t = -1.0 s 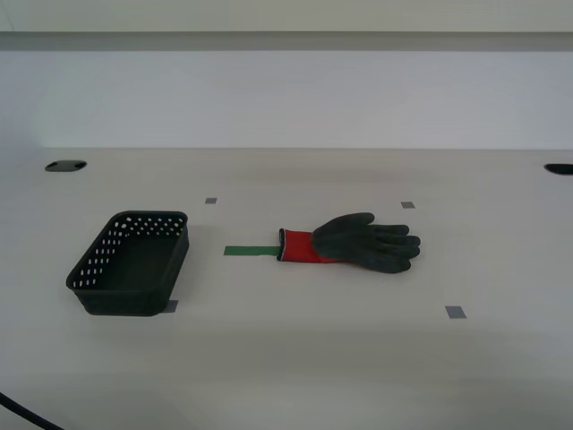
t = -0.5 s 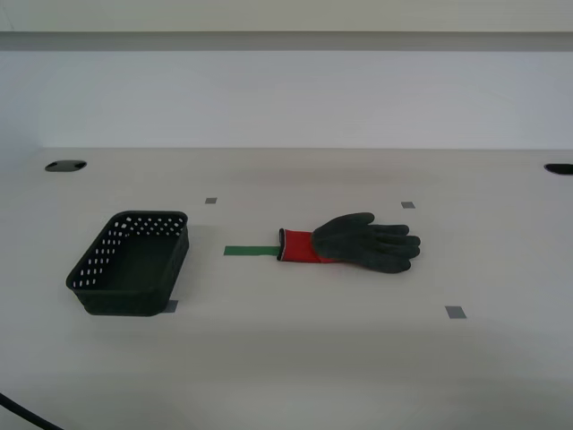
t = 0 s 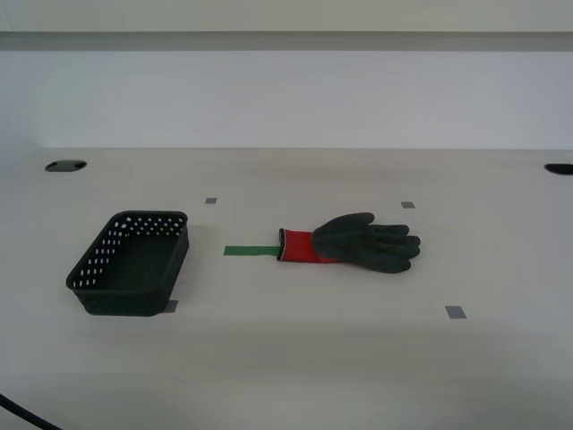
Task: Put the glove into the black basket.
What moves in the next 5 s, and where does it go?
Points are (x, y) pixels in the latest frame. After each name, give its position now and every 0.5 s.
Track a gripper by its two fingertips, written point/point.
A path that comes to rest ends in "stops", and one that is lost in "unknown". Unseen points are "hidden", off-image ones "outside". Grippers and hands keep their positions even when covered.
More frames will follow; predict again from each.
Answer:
black glove with red cuff: (350, 244) (350, 244) (350, 244) (350, 244) (350, 244) (350, 244) (351, 243) (352, 242) (354, 241) (361, 203) (364, 145)
robot's left gripper: outside (158, 12)/(158, 12) (259, 99)/(259, 99) (312, 151)/(312, 151) (350, 196)/(350, 196) (353, 214)/(353, 214) (337, 227)/(340, 230) (324, 240)/(341, 255) (338, 244)/(338, 244) (353, 190)/(354, 190) (347, 107)/(347, 107)

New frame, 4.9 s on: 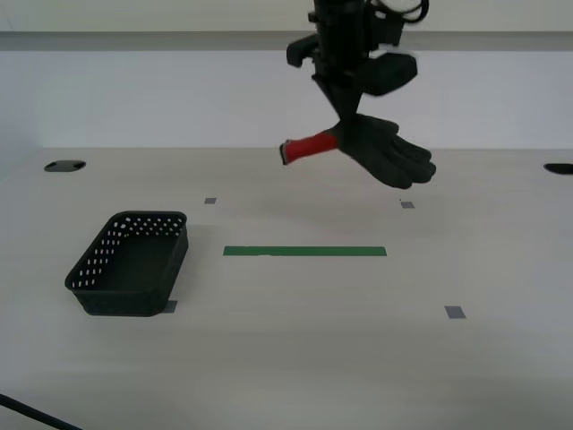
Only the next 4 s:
black glove with red cuff: (370, 150) (338, 120) (218, 141) (178, 188) (138, 235) (131, 244) stops
black perforated basket: (131, 262) (131, 262) (131, 262) (138, 260) (145, 257) stops
robot's left gripper: (352, 121)/(352, 121) (317, 91)/(317, 91) (196, 115)/(196, 115) (108, 202)/(108, 202) (113, 241)/(113, 241) (94, 207)/(121, 208) (91, 75)/(91, 75) stops

